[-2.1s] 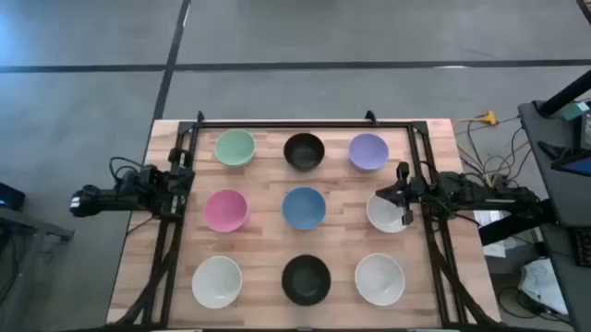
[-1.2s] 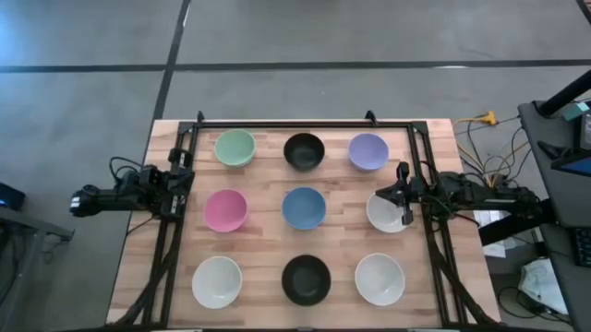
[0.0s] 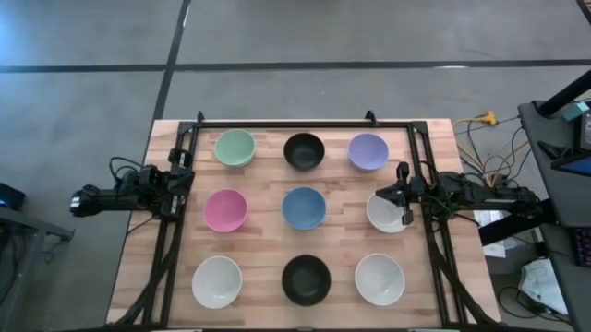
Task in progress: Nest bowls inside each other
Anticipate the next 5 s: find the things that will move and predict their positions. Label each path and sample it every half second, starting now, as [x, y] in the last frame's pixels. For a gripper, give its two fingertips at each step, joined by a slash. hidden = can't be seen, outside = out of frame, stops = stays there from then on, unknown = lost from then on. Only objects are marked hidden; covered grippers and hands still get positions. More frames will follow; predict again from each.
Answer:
robot's left gripper: [202, 176]/[202, 176] [203, 176]/[203, 176] [203, 176]/[203, 176] [203, 176]/[203, 176] [203, 176]/[203, 176] [203, 176]/[203, 176] [203, 178]/[203, 178] [203, 175]/[203, 175] [138, 132]/[138, 132] [210, 117]/[210, 117] [253, 136]/[253, 136]
robot's right gripper: [375, 193]/[375, 192] [378, 175]/[378, 174] [377, 177]/[377, 177] [376, 184]/[376, 185] [391, 163]/[391, 163] [374, 159]/[374, 158] [334, 166]/[335, 166] [344, 170]/[345, 169] [327, 155]/[327, 154] [344, 152]/[344, 152] [353, 160]/[355, 160]

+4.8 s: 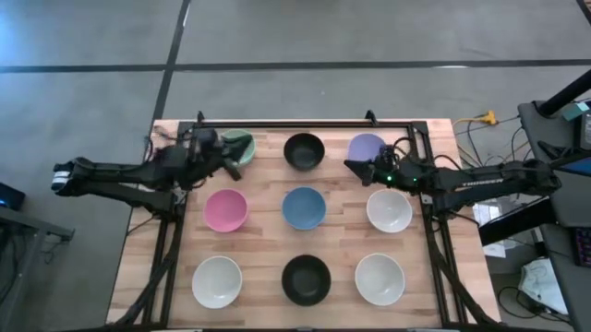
purple bowl: [368, 152] [368, 152] [368, 152] [368, 152] [359, 148] [325, 161] [308, 205] [304, 202] stops
robot's left gripper: [253, 136]/[253, 136] [240, 133]/[240, 133] [247, 145]/[247, 145] [247, 146]/[247, 146] [247, 147]/[247, 147] [248, 162]/[248, 162] [243, 178]/[243, 178] [247, 182]/[247, 182] stops
robot's right gripper: [345, 161]/[345, 161] [359, 161]/[366, 157] [353, 165]/[358, 158] [355, 170]/[357, 166] [349, 158]/[349, 158] [331, 181]/[331, 181] [313, 224]/[313, 224] [308, 227]/[308, 227] [309, 224]/[309, 223] [311, 226]/[311, 225] [309, 224]/[307, 216]

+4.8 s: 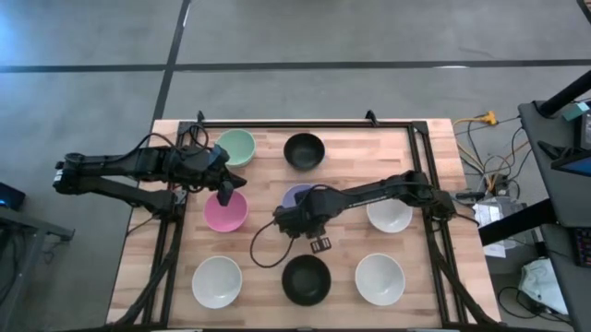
green bowl: [235, 148] [235, 148] [235, 148] [235, 148] [235, 148] [233, 151] [254, 160] [282, 182] [309, 207] [307, 199] [307, 198]
robot's left gripper: [247, 182]/[247, 182] [250, 184]/[250, 184] [260, 174]/[260, 174] [246, 156]/[252, 161] [244, 158]/[251, 165] [245, 165]/[245, 165] [253, 172]/[253, 173] [281, 223]/[281, 223] [297, 231]/[297, 231] [292, 217]/[292, 217] [295, 220]/[295, 220]
robot's right gripper: [310, 228]/[308, 222] [315, 213]/[315, 206] [329, 196]/[329, 192] [353, 166]/[352, 164] [360, 157]/[359, 155] [360, 157]/[359, 155] [356, 171]/[355, 169] [377, 178]/[374, 177] [385, 190]/[381, 188] [386, 196]/[382, 194] [387, 195]/[384, 192]

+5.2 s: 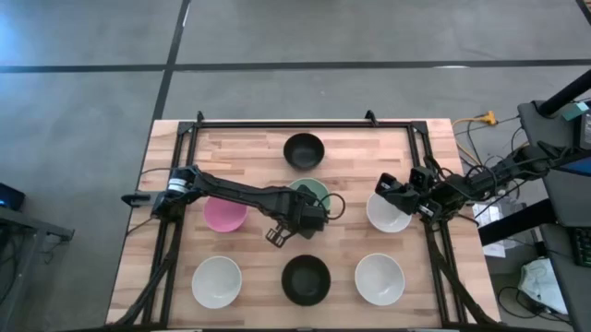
robot's left gripper: [296, 220]/[296, 220] [293, 224]/[293, 224] [297, 217]/[293, 225] [292, 220]/[292, 221] [294, 219]/[293, 220] [292, 220]/[291, 221] [298, 208]/[298, 209] [285, 180]/[285, 180] [270, 176]/[270, 176] [256, 177]/[256, 177] [252, 177]/[252, 177]
robot's right gripper: [387, 195]/[384, 193] [387, 195]/[383, 193] [387, 195]/[383, 193] [386, 195]/[383, 193] [386, 195]/[383, 193] [386, 195]/[383, 193] [385, 195]/[381, 193] [350, 196]/[350, 194] [328, 162]/[330, 159] [312, 159]/[311, 150] [315, 170]/[312, 160]

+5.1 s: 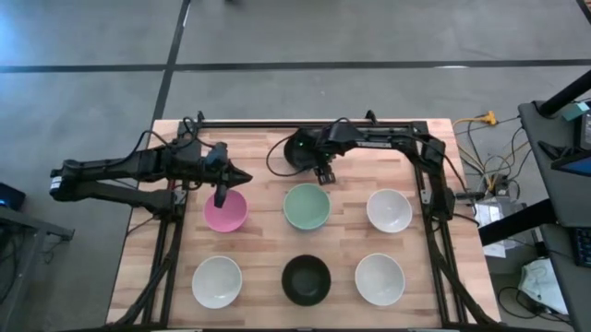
black bowl: [304, 151] [310, 154] [316, 157] [310, 182] [307, 188] [302, 198] [302, 201] [305, 205] stops
robot's left gripper: [252, 177]/[252, 177] [256, 177]/[256, 177] [258, 176]/[258, 176] [251, 172]/[251, 172] [244, 165]/[244, 165] stops
robot's right gripper: [315, 170]/[313, 161] [317, 160]/[317, 160] [320, 174]/[320, 174] [313, 202]/[313, 202] [310, 211]/[310, 211] [307, 222]/[307, 222] [308, 224]/[308, 224] [310, 228]/[310, 228] [311, 229]/[311, 229] [310, 234]/[309, 227] [317, 221]/[317, 215]

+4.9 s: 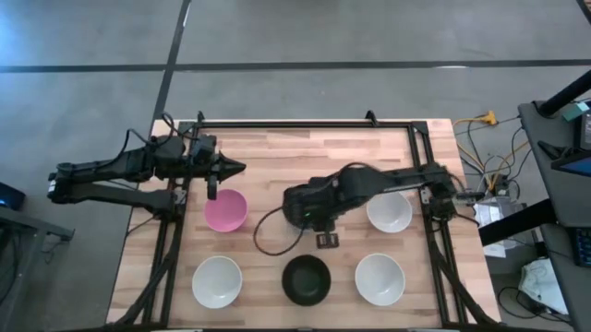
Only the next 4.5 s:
pink bowl: [225, 210] [225, 210] [225, 210] [225, 210] [234, 214] [252, 197] [282, 192] [308, 192] [308, 202] [306, 205]
robot's left gripper: [246, 165]/[246, 166] [255, 180]/[255, 180] [231, 180]/[235, 186] [224, 186]/[229, 192] [226, 198]/[226, 198] [243, 177]/[243, 177] [291, 173]/[291, 173] [293, 179]/[293, 179] [293, 186]/[293, 186] [292, 190]/[292, 190]
robot's right gripper: [314, 224]/[313, 218] [330, 211]/[332, 205] [329, 193]/[330, 189] [346, 186]/[347, 183] [353, 184]/[353, 181] [353, 186]/[354, 183] [363, 189]/[363, 186] [373, 189]/[372, 187] stops

